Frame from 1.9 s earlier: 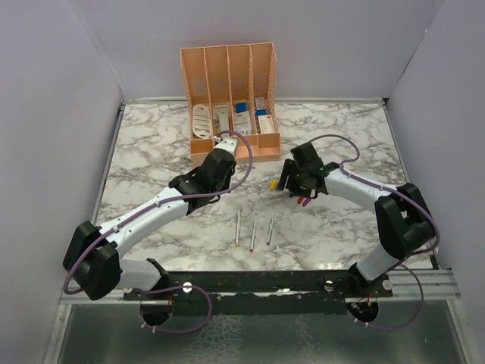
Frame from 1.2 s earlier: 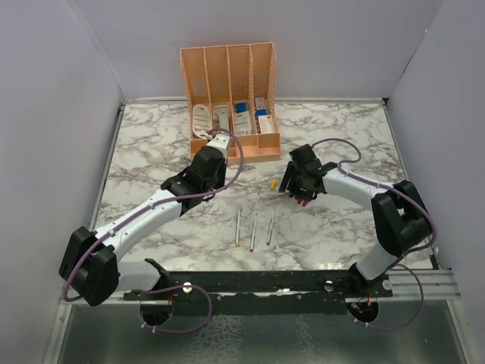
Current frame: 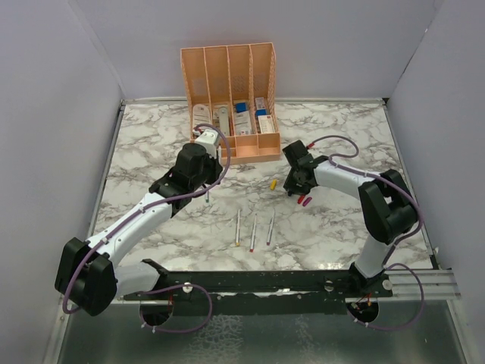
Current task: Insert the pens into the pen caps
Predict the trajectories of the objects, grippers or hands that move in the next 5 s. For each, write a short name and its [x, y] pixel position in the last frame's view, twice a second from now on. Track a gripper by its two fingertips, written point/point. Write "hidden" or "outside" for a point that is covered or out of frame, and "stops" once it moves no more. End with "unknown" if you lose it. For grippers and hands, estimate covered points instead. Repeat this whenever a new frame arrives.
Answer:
white pen with blue tip: [220, 162] [219, 163] [221, 165] [233, 171] [249, 174] [262, 177] [260, 173] stops
blue pen cap: hidden hidden hidden hidden [272, 129] [264, 130] [263, 139] stops
robot's left gripper: [220, 167]/[221, 167] [219, 165]/[220, 166] [222, 168]/[223, 168] [235, 173]/[235, 174] [251, 177]/[251, 177] [263, 180]/[264, 180] [261, 177]/[262, 177] stops
robot's right gripper: [289, 189]/[295, 192] [292, 191]/[294, 192] [291, 187]/[293, 188] [282, 148]/[284, 148] [271, 131]/[273, 131] [263, 133]/[264, 133] [262, 142]/[263, 141] stops

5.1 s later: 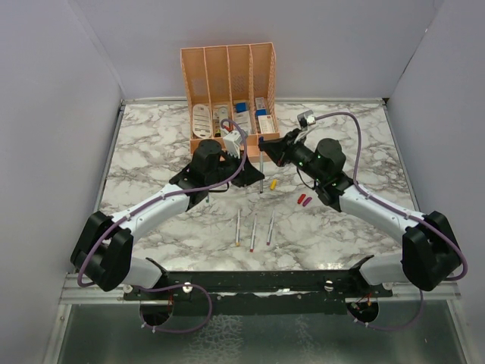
white pen with blue tip: [261, 171] [263, 173] [263, 171] [258, 169] [251, 168] [242, 168] [226, 182] [216, 190] stops
blue pen cap: [261, 141] [262, 149] [261, 150] [256, 149] [248, 149] [239, 148] hidden hidden hidden hidden hidden
robot's left gripper: [263, 175]/[263, 175] [264, 174]/[264, 174] [263, 172]/[264, 172] [259, 169]/[259, 170] [251, 168]/[251, 168] [243, 169]/[243, 169] [225, 188]/[226, 188] [216, 192]/[216, 192] [215, 192]/[216, 192] [215, 186]/[220, 186] [218, 174]/[222, 174]
robot's right gripper: [260, 144]/[261, 143] [261, 150]/[262, 150] [261, 153]/[262, 152] [255, 152]/[257, 152] [247, 153]/[248, 153] [239, 156]/[242, 154] [242, 149]/[247, 146] [252, 154]/[257, 152] [253, 156]/[258, 154] [251, 158]/[264, 154] [258, 157]/[280, 155]

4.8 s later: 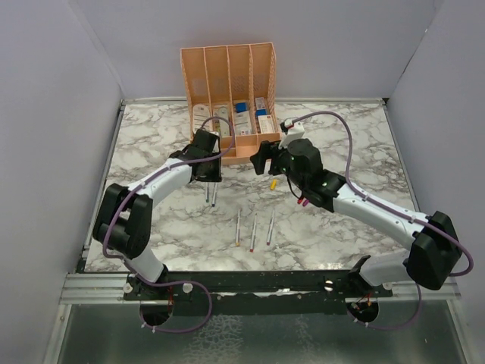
white pen with yellow end: [238, 227] [238, 227] [238, 227] [238, 227] [238, 227] [238, 227] [235, 226] [233, 225] [231, 224] [228, 207] hidden
robot's left gripper: [217, 179]/[221, 179] [218, 190]/[222, 190] [226, 216]/[235, 217] [231, 223]/[242, 226] [232, 228]/[243, 231] [230, 227]/[240, 231] [225, 226]/[234, 230] [231, 230]/[231, 230] [232, 227]/[232, 228] [229, 208]/[229, 208] [226, 191]/[226, 191]
robot's right gripper: [252, 157]/[273, 153] [279, 152]/[298, 156] [281, 161]/[300, 166] [280, 162]/[298, 166] [279, 160]/[297, 164] [279, 158]/[298, 162] [279, 158]/[298, 162] [279, 158]/[297, 162] [280, 169]/[295, 171] [274, 174]/[284, 175] [269, 181]/[279, 182]

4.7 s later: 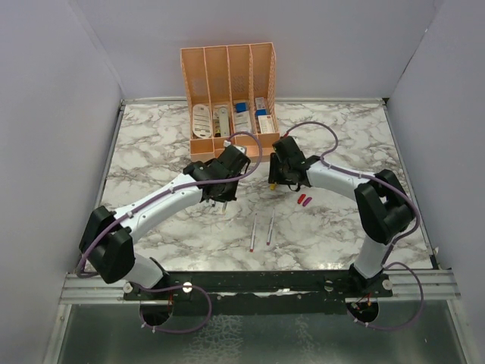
white pen with yellow end: [227, 197] hidden hidden hidden [234, 176] [256, 171] [262, 171] stops
yellow pen cap: [273, 184] [272, 185] [271, 185] [271, 185] hidden [270, 143] [271, 137] [271, 138] [270, 139] [268, 142] [267, 145]
robot's left gripper: [228, 195]/[229, 195] [223, 189]/[224, 189] [220, 184]/[221, 184] [219, 180]/[219, 180] [236, 179]/[236, 180] [257, 174]/[258, 174] [264, 173]/[265, 174] stops
robot's right gripper: [270, 179]/[281, 180] [269, 183]/[278, 183] [266, 184]/[273, 185] [271, 185]/[272, 185] [270, 165]/[272, 165] [269, 145]/[271, 145] [270, 138]/[271, 138] [269, 140]/[271, 139] [269, 140]/[270, 140] [268, 143]/[269, 143] [266, 146]/[267, 145]

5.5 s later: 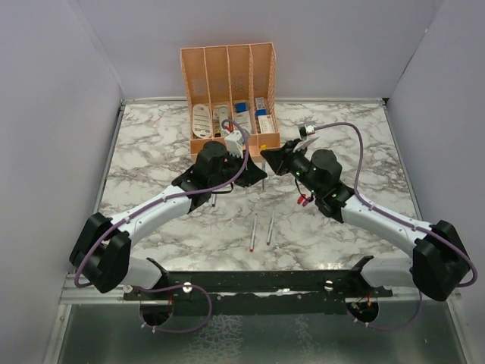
white pen with yellow end: [263, 171] [254, 171] [244, 171] [240, 171] [237, 175] [231, 180] [228, 188] [227, 191] [227, 191] [227, 191] hidden
yellow pen cap: [263, 149] [253, 152] hidden [239, 154] [236, 157] hidden hidden hidden hidden hidden hidden
robot's left gripper: [264, 172]/[265, 172] [255, 173]/[255, 173] [244, 171]/[245, 172] [240, 171]/[241, 171] [239, 179]/[239, 179] [232, 184]/[233, 184] [228, 190]/[229, 190] [224, 193]/[228, 193] [225, 180]/[231, 181] [237, 198]/[243, 199] [242, 223]/[251, 227]
robot's right gripper: [262, 152]/[264, 152] [251, 156]/[253, 155] [243, 156]/[244, 156] [238, 156]/[240, 155] [236, 166]/[243, 163] [257, 146]/[268, 144] [267, 153]/[278, 152] [266, 155]/[281, 154] [268, 154]/[293, 155] [299, 163]/[321, 170] [302, 170]/[323, 177]

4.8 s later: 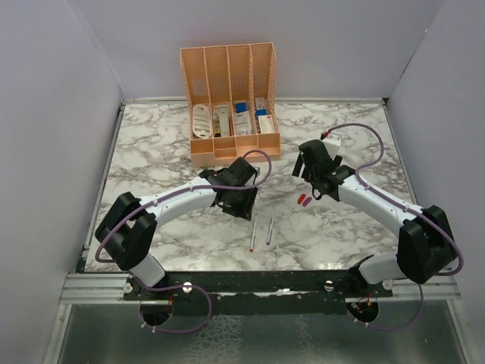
white pen with red end: [253, 232] [253, 233] [253, 233] [250, 232] [248, 230] [247, 229] [238, 210] hidden hidden hidden hidden
robot's left gripper: [241, 216]/[250, 219] [249, 228]/[258, 232] [246, 235]/[255, 240] [244, 234]/[251, 238] [242, 234]/[246, 236] [243, 234]/[244, 235] [233, 207]/[235, 208] [233, 176]/[235, 176] [230, 175]/[231, 175] [231, 174]/[232, 174] [233, 170]/[235, 171]
robot's right gripper: [300, 168]/[321, 174] [303, 169]/[324, 176] [302, 168]/[323, 175] [301, 167]/[323, 173] [301, 166]/[322, 172] [300, 166]/[321, 172] [298, 182]/[316, 186] [296, 189]/[308, 192] [295, 191]/[306, 194] [296, 195]/[306, 197] [299, 196]/[302, 197]

